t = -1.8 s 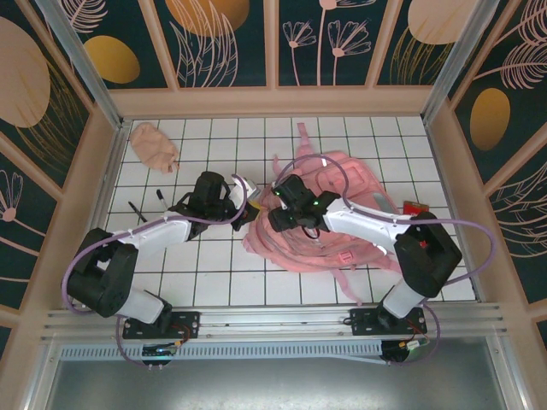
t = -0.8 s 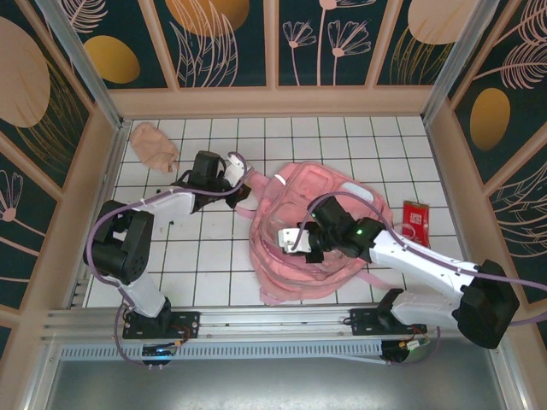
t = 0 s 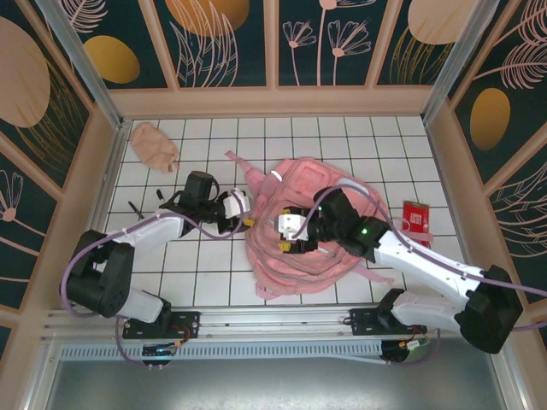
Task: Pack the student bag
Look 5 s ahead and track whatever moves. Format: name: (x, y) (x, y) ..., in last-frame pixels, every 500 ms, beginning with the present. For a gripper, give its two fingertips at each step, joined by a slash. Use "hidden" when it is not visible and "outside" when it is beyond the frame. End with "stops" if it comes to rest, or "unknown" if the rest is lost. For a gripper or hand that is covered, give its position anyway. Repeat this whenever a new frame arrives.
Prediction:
pink backpack: (311, 225) (311, 225) (311, 224) (304, 220) (292, 216) (287, 216) (287, 217) (287, 218) (288, 220) (289, 225) (288, 224)
robot's left gripper: (251, 208)/(253, 222) (254, 205)/(257, 217) (244, 205)/(247, 216) (239, 203)/(243, 215) (241, 216)/(243, 228) (247, 220)/(248, 232) (250, 222)/(251, 234) (250, 228)/(251, 238) (246, 222)/(246, 222) (234, 205)/(234, 206) (229, 193)/(236, 213)
robot's right gripper: (280, 242)/(280, 220) (271, 231)/(292, 216) (277, 242)/(283, 235) (278, 225)/(278, 224) (282, 215)/(282, 214) (281, 214)/(280, 214) (282, 216)/(282, 215) (281, 216)/(281, 215) (282, 221)/(282, 220) (280, 236)/(280, 235) (280, 228)/(280, 228)

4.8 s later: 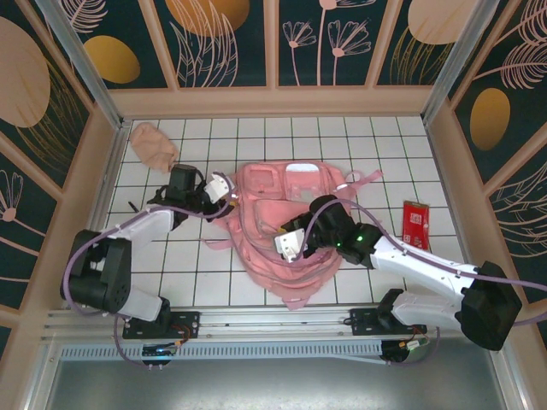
pink backpack: (289, 225) (287, 224) (284, 218) (283, 213) (284, 210) (287, 206) stops
robot's left gripper: (228, 194)/(233, 203) (243, 202)/(246, 226) (255, 211)/(255, 239) (256, 197)/(260, 230) (264, 195)/(265, 199) (259, 175)/(262, 178) (251, 163)/(266, 177) (194, 163)/(226, 165) (155, 198)/(183, 183) (148, 212)/(168, 201) (148, 193)/(173, 181)
robot's right gripper: (280, 234)/(279, 233) (277, 222)/(277, 221) (275, 217)/(275, 216) (270, 212)/(270, 211) (292, 180)/(316, 169) (341, 178)/(356, 197) (326, 193)/(341, 208) (334, 191)/(351, 202) (325, 192)/(340, 196) (316, 196)/(331, 199) (328, 185)/(346, 190)

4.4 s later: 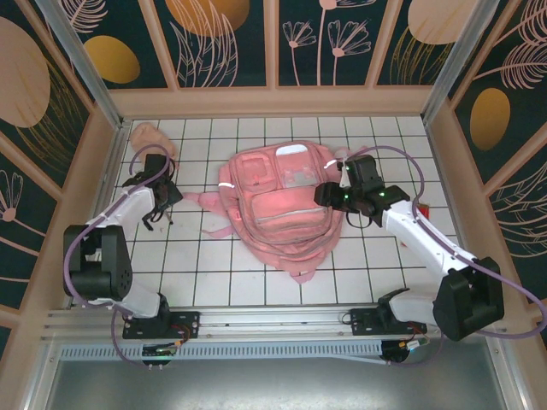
peach fabric pouch: (155, 148) (155, 148) (155, 148) (155, 149) (194, 129) (268, 133) (302, 158) (313, 161) (323, 159) (316, 197) (290, 212)
robot's left gripper: (149, 209)/(169, 197) (149, 207)/(174, 195) (140, 155)/(165, 142) (153, 165)/(166, 159) (178, 153)/(179, 152) (261, 162)/(261, 162) (289, 187)/(291, 187) (264, 178)/(278, 188) (272, 212)/(276, 232) (277, 186)/(277, 187) (276, 156)/(276, 156)
robot's right gripper: (317, 196)/(332, 199) (323, 189)/(341, 193) (331, 180)/(349, 185) (331, 180)/(350, 185) (318, 170)/(335, 176) (305, 134)/(318, 149) (297, 155)/(303, 160) (313, 152)/(314, 151) (330, 161)/(332, 160) (320, 195)/(321, 193) (293, 220)/(293, 218)

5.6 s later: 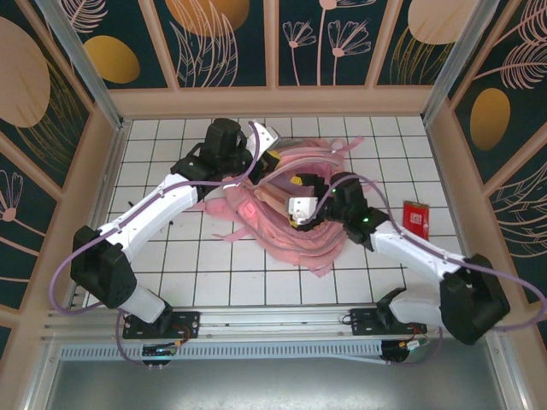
pink backpack: (291, 199) (291, 199) (291, 199) (292, 198) (292, 196) (291, 194) (288, 193) (285, 191) (282, 190) stops
peach fabric pouch: (286, 206) (290, 204) (291, 204) (284, 188) (277, 186) (278, 188) hidden hidden hidden hidden hidden
flat red packet: (415, 225) (415, 225) (415, 225) (415, 225) (415, 225) (415, 225) (407, 222) (396, 220) (386, 217) (360, 224) (356, 228)
robot's left gripper: (278, 157)/(279, 157) (279, 157)/(279, 157) (279, 158)/(280, 158) (283, 161)/(283, 161) (282, 160)/(282, 160) (280, 165)/(280, 165) (271, 195)/(271, 195) (269, 194)/(272, 200) (294, 167)/(302, 178) (330, 209)/(340, 214) (345, 226)/(351, 230)
robot's right gripper: (289, 215)/(292, 184) (303, 190)/(322, 194) (311, 220)/(324, 231) (302, 195)/(302, 195) (274, 193)/(275, 194) (304, 193)/(314, 203) (403, 170)/(420, 190) (415, 209)/(430, 232) (396, 221)/(398, 224) (356, 221)/(364, 232) (372, 225)/(379, 235)

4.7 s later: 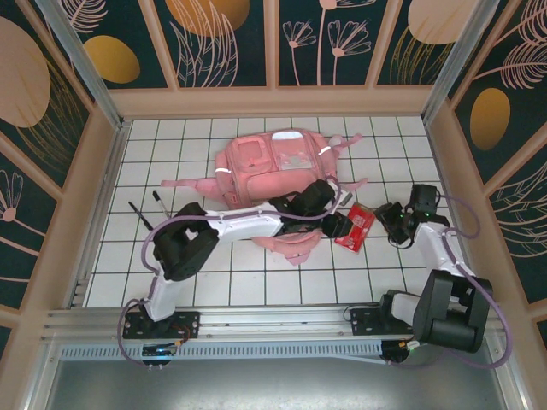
pink backpack: (279, 190) (279, 190) (279, 190) (279, 190) (279, 190) (277, 187) (275, 182) (281, 185) (291, 191) stops
flat red packet: (355, 227) (357, 228) (356, 226) (351, 224) (364, 208) (366, 196) (353, 193) (331, 185) (306, 174) (300, 174) (299, 174)
robot's left gripper: (340, 220)/(349, 225) (347, 228)/(351, 230) (348, 230)/(348, 230) (345, 229)/(345, 229) (341, 221)/(346, 224) (298, 192)/(312, 207) (289, 194)/(289, 194) (286, 141)/(286, 141) (291, 142)/(291, 142) stops
robot's right gripper: (376, 216)/(384, 228) (369, 226)/(376, 234) (363, 224)/(368, 230) (360, 220)/(363, 224) (364, 214)/(364, 214) (388, 198)/(388, 198) (378, 194)/(378, 194) (331, 194)/(331, 194) (315, 164)/(319, 166) (325, 185)/(333, 190) (308, 201)/(313, 206)

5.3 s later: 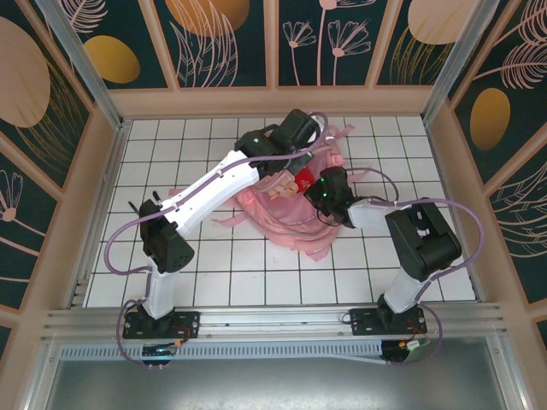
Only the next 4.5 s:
pink backpack: (293, 188) (293, 189) (293, 186) (292, 188) (293, 186) (294, 185) (295, 185) (296, 187) (302, 189) (306, 190)
robot's left gripper: (296, 148)/(296, 148) (297, 152)/(297, 152) (299, 156)/(299, 156) (298, 160)/(298, 160) (296, 139)/(310, 153) (259, 166)/(272, 174) (282, 200)/(293, 209) (264, 208)/(269, 226) (273, 212)/(273, 213) (277, 214)/(277, 214)
robot's right gripper: (309, 193)/(309, 193) (311, 176)/(311, 176) (308, 167)/(309, 168) (317, 167)/(320, 170) (334, 194)/(341, 200) (319, 209)/(323, 211) (341, 170)/(346, 174) (343, 181)/(351, 185) (300, 220)/(309, 223) (296, 220)/(304, 222)

